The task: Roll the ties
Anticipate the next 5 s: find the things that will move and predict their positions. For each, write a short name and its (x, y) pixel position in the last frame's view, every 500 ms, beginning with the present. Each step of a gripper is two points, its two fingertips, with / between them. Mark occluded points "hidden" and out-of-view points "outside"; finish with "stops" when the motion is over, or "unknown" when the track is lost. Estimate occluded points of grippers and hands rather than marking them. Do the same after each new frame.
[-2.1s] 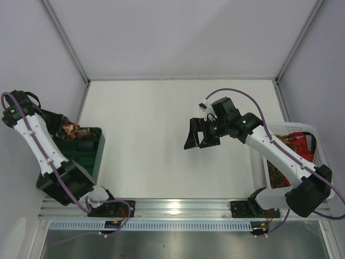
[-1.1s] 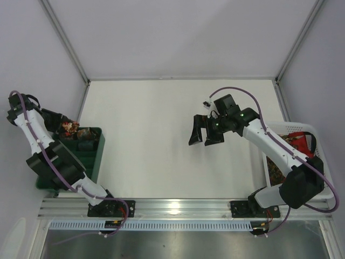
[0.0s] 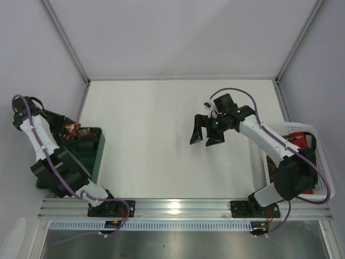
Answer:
rolled orange patterned tie: (71, 129) (70, 137) (80, 143) (86, 150) (87, 154) (86, 158) (86, 163) (84, 166) (85, 169) stops
robot's left gripper: (69, 129)/(71, 124) (65, 137)/(67, 131) (78, 144)/(79, 138) (74, 137)/(75, 131) (90, 158)/(91, 152) (84, 161)/(85, 155) (83, 169)/(84, 162) (82, 173)/(83, 167) (83, 176)/(84, 170) stops

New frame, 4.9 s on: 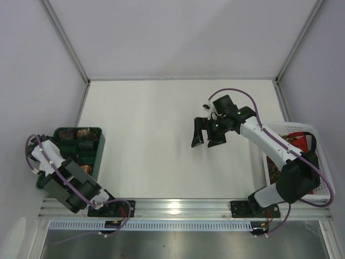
robot's left gripper: (84, 176)/(84, 171) (83, 176)/(84, 171) (80, 173)/(81, 167) (82, 169)/(83, 163) (84, 171)/(85, 165) (84, 171)/(85, 165) (85, 170)/(86, 165) (84, 173)/(85, 166) (81, 177)/(84, 164) (77, 183)/(81, 165) (72, 181)/(77, 163)

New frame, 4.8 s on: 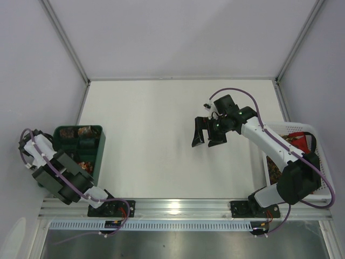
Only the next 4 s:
robot's left gripper: (75, 182)/(80, 164) (73, 178)/(78, 159) (79, 174)/(85, 157) (78, 174)/(84, 158) (76, 174)/(81, 161) (78, 173)/(82, 164) (77, 176)/(83, 162) (76, 171)/(84, 153) (123, 127)/(138, 115)
robot's right gripper: (193, 145)/(208, 145) (192, 144)/(207, 144) (196, 146)/(212, 147) (197, 148)/(213, 150) (197, 148)/(213, 150) (197, 148)/(214, 150) (197, 148)/(214, 150) (198, 149)/(215, 152) (199, 140)/(215, 143)

